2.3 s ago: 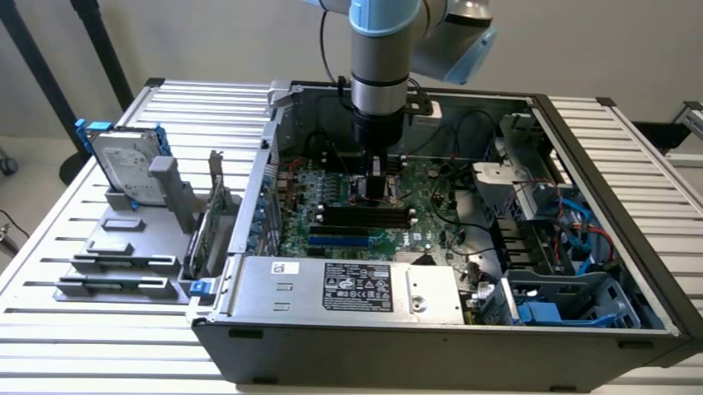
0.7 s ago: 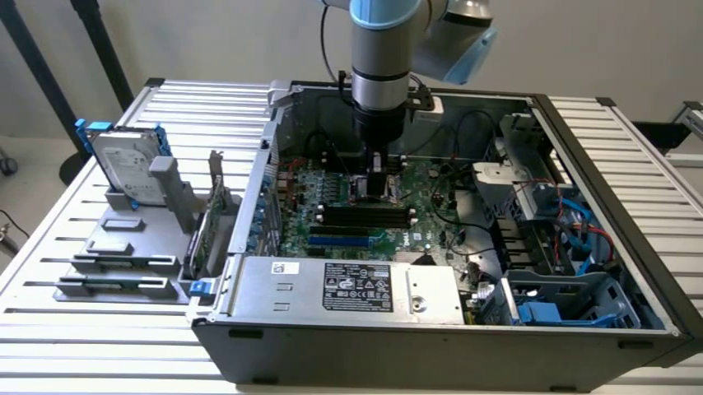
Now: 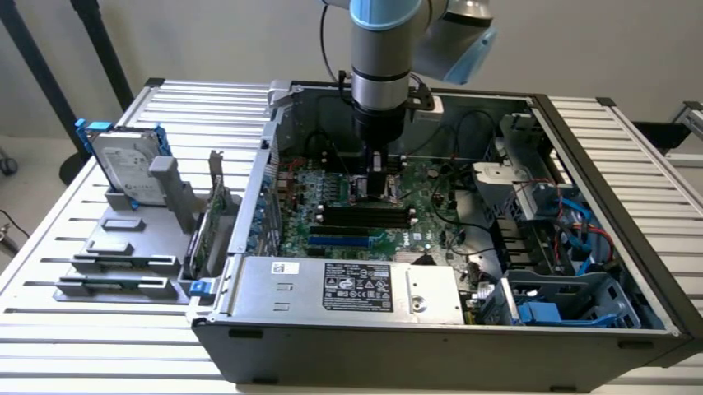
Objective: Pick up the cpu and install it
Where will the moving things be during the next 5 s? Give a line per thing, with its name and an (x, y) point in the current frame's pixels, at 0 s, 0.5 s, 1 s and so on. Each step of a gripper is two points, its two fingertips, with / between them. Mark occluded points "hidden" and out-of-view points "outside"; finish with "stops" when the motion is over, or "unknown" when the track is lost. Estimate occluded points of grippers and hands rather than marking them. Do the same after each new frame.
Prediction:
gripper: (374, 199)/(374, 175) (374, 198)/(374, 174) (373, 194)/(373, 178) (367, 188)/(367, 180) (358, 183)/(358, 182) (356, 182)/(356, 181) (356, 182)/(356, 182) (356, 182)/(356, 182) (356, 182)/(356, 182) (366, 182)/(366, 181) (379, 179)/(379, 179)

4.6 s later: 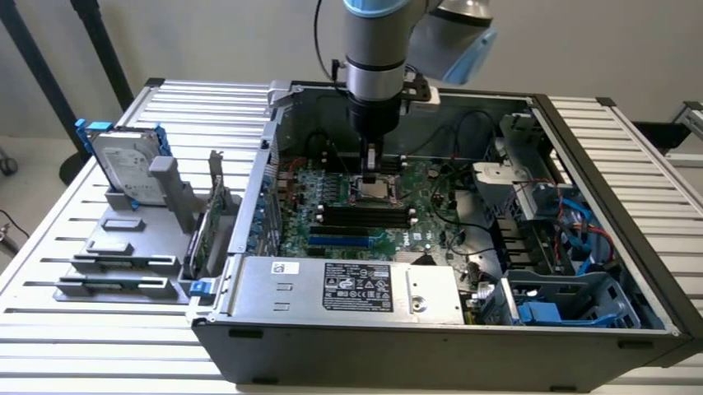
gripper: (369, 181)/(369, 181) (382, 178)/(382, 178) (396, 172)/(396, 171) (411, 166)/(411, 165) (425, 164)/(425, 164) (437, 164)/(437, 164) (438, 168)/(438, 167) (437, 172)/(437, 172) (433, 174)/(433, 174) (425, 174)/(425, 173) (419, 173)/(419, 173)

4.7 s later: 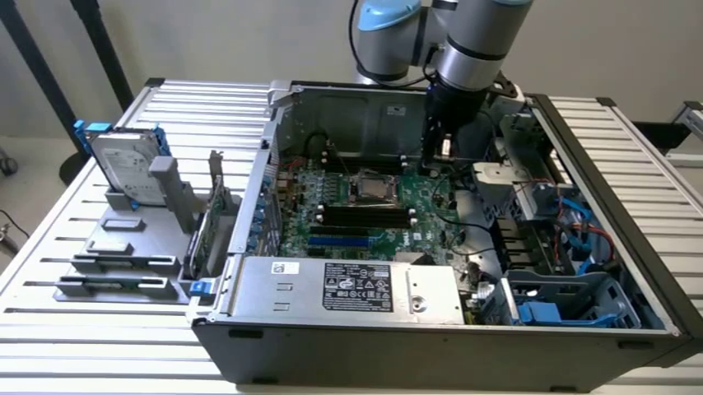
metal CPU socket lever: (409, 183) (405, 181) (402, 179) (398, 179) (393, 179) (388, 180) (382, 182) (376, 185) stops
gripper: (422, 173)/(422, 173) (416, 173)/(416, 173) (409, 174)/(409, 173) (400, 175)/(400, 175) (391, 176)/(391, 176) (380, 177)/(380, 177) (367, 178)/(367, 178) (356, 178)/(356, 178) stops

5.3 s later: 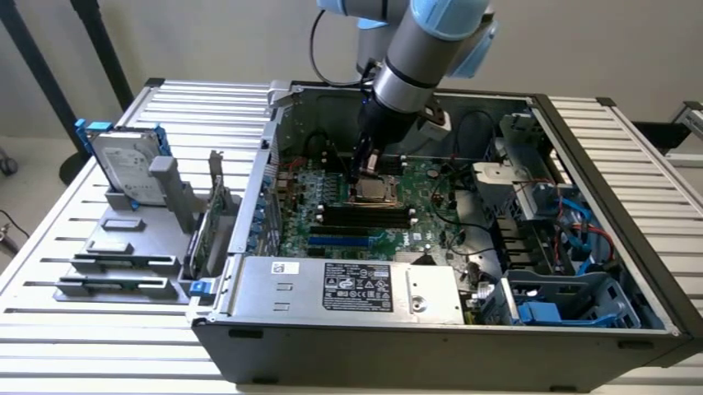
gripper: (351, 181)/(351, 181) (351, 184)/(351, 183) (351, 185)/(351, 185) (351, 185)/(351, 185) (351, 185)/(351, 185) (350, 183)/(350, 182) (346, 182)/(346, 182) (340, 183)/(341, 182) (334, 180)/(334, 180) stops

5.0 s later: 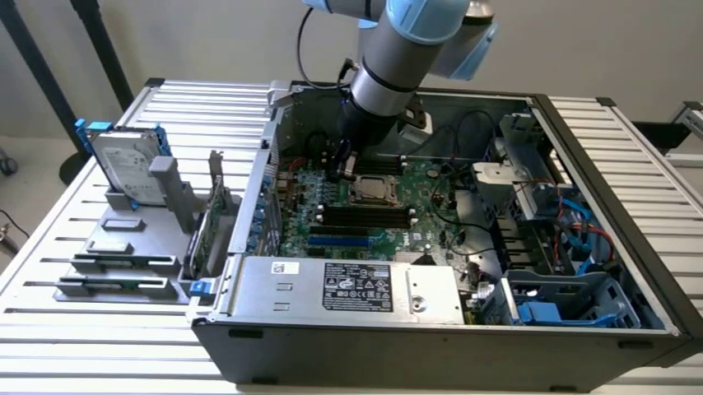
gripper: (333, 180)/(333, 180) (333, 180)/(333, 180) (325, 179)/(325, 179) (319, 177)/(319, 176) (320, 175)/(320, 174) (321, 173)/(321, 173) (321, 172)/(322, 172) (322, 169)/(322, 169) (322, 165)/(323, 165) (323, 160)/(324, 160) (325, 155)/(326, 155)

